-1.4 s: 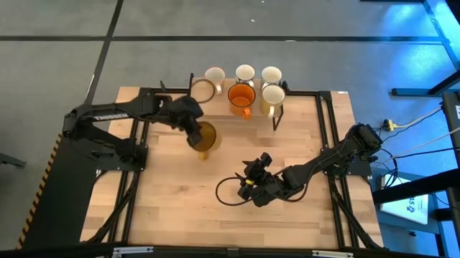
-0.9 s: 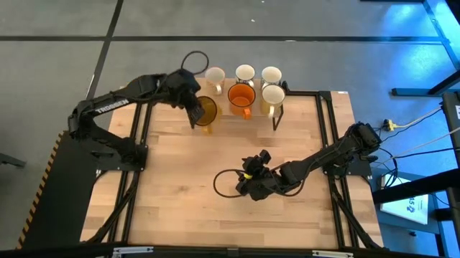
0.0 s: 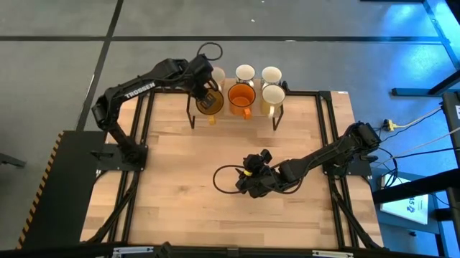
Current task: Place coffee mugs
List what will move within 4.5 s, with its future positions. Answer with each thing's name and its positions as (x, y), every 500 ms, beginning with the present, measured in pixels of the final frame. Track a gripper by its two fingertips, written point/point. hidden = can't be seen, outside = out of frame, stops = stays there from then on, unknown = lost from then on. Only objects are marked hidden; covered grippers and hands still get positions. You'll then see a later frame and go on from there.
robot's left gripper: (204, 94)/(205, 95) (206, 93)/(207, 94) (206, 89)/(209, 92) (204, 82)/(206, 86) (202, 105)/(202, 108) (187, 135)/(186, 135) (186, 138)/(186, 139) (184, 141)/(184, 141) (181, 143)/(181, 143) (180, 147)/(180, 147)
robot's right gripper: (236, 168)/(243, 160) (236, 168)/(243, 160) (236, 168)/(243, 160) (236, 167)/(244, 158) (238, 165)/(244, 155) (254, 161)/(254, 160) (280, 154)/(280, 152) (288, 154)/(287, 151) stops

